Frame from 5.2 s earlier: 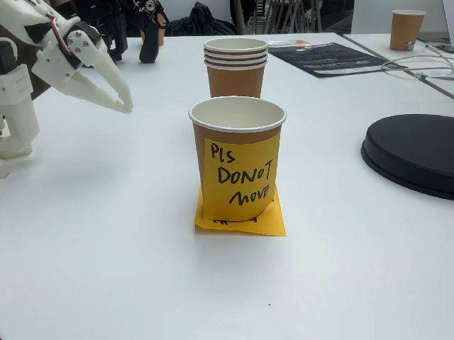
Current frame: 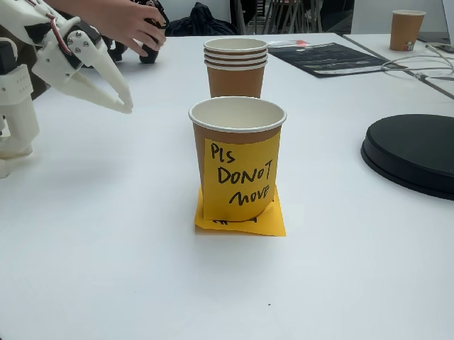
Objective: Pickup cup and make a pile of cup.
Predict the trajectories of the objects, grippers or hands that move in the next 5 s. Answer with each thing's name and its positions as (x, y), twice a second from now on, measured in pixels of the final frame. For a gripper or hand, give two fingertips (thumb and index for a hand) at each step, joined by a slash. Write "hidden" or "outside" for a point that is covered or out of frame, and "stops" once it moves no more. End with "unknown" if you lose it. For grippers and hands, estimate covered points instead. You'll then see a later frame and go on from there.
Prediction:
human hand: (147, 12)/(165, 23) (150, 18)/(166, 24) (150, 16)/(166, 22) (154, 1)/(170, 8) (157, 0)/(172, 0) outside outside (150, 1)/(165, 8) (149, 1)/(163, 11) outside outside
gripper: (131, 113)/(131, 113) (131, 113)/(131, 113) (128, 118)/(128, 118) (146, 80)/(146, 80) (187, 22)/(187, 22) (206, 10)/outside (187, 55)/(243, 13) (173, 89)/(232, 69) (169, 105)/(228, 91) (179, 112)/(239, 100) (191, 110)/(252, 98)

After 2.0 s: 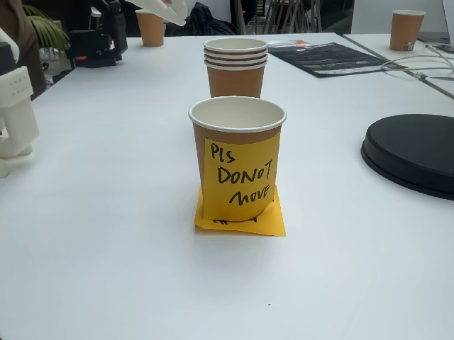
human hand: (157, 0)/(172, 0) outside outside (150, 1)/(165, 8) (149, 1)/(163, 11) outside outside outside outside (176, 21)/(193, 30) (175, 25)/(192, 34)
gripper: (187, 22)/(187, 22) (206, 10)/outside (187, 55)/(243, 13) (173, 89)/(232, 69) (169, 105)/(228, 91) (179, 112)/(239, 100) (191, 110)/(252, 98) (192, 116)/(253, 106) (189, 134)/(249, 132) (186, 147)/(245, 149) (194, 158)/(255, 157)

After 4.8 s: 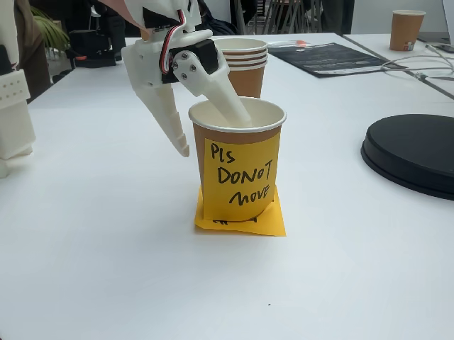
paper cup with yellow note: (238, 159) (238, 159) (238, 159) (234, 154) (242, 110) (257, 58) (273, 4) hidden hidden hidden (214, 2)
gripper: (189, 155)/(250, 156) (194, 158)/(256, 157) (200, 155)/(230, 153) (201, 151)/(201, 151) (206, 123)/(206, 123) (213, 66)/(213, 66) outside outside outside outside outside

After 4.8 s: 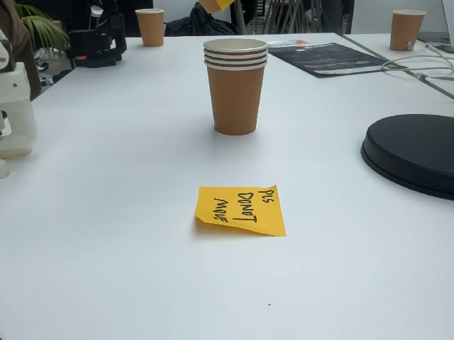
paper cup with yellow note: (214, 1) (212, 4) (211, 7) (221, 6) (233, 7) (232, 9) (226, 10) (220, 13) (216, 16) (223, 44) (228, 63)
gripper: outside outside outside outside outside outside (197, 2)/(197, 2) (193, 3)/(193, 3) (187, 19)/(187, 19) (188, 22)/(203, 13) (186, 20)/outside

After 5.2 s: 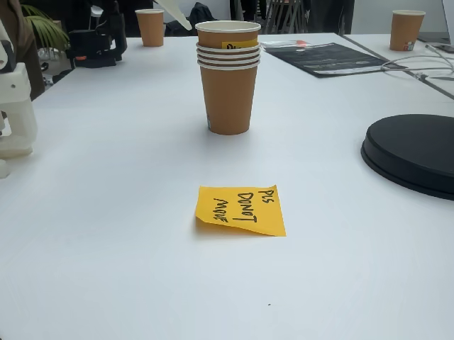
human hand: outside outside (152, 0)/(168, 3) (151, 0)/(167, 3) (148, 0)/(164, 5) (146, 0)/(162, 8) (144, 5)/(161, 16) (143, 12)/(159, 25) stops
gripper: (187, 21)/outside (189, 40)/(248, 11) (166, 56)/(207, 36) (153, 66)/(174, 54) (146, 73)/(146, 72) (133, 85)/(134, 85) (122, 103)/(122, 102) (117, 118)/(117, 118) stops

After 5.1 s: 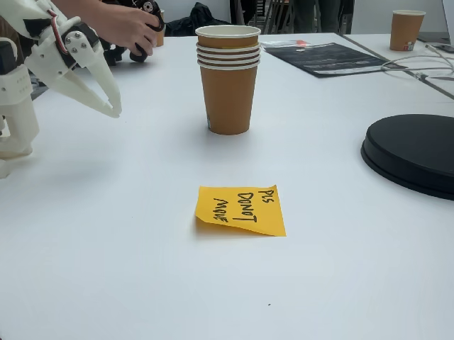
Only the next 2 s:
human hand: (143, 13)/(159, 25) (130, 11)/(144, 22) outside outside outside

